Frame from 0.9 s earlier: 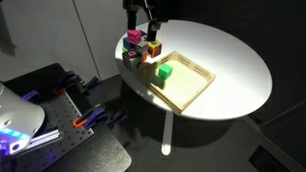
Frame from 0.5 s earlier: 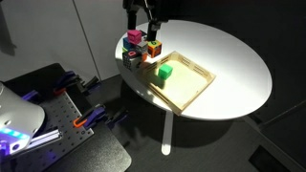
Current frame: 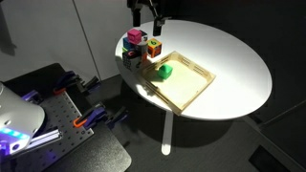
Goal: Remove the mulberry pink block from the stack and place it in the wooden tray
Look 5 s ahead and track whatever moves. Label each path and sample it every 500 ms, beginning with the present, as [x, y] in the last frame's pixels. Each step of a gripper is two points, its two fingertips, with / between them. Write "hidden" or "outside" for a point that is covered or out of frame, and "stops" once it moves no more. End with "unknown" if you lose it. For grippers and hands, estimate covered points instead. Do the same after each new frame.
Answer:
gripper: [155, 35]/[136, 26] [161, 23]/[143, 17] [160, 14]/[144, 8] [161, 13]/[145, 7] [158, 11]/[142, 6] [149, 13]/[133, 8] [148, 19]/[134, 14] [144, 19]/[130, 14] [140, 20]/[126, 15] [141, 25]/[127, 21] [141, 29]/[127, 25]

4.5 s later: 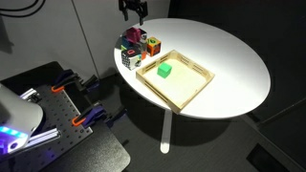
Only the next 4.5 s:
mulberry pink block: [133, 35] [135, 35] [136, 35] [138, 35] [145, 44] [150, 59] [157, 78] [165, 85] stops
gripper: [141, 25]/[127, 21] [141, 29]/[127, 25] [139, 33]/[130, 30] [143, 32]/[135, 29] [152, 40]/[144, 37] [157, 49]/[149, 45] [160, 48]/[146, 41] [155, 33]/[141, 25] [146, 23]/[132, 14] unknown

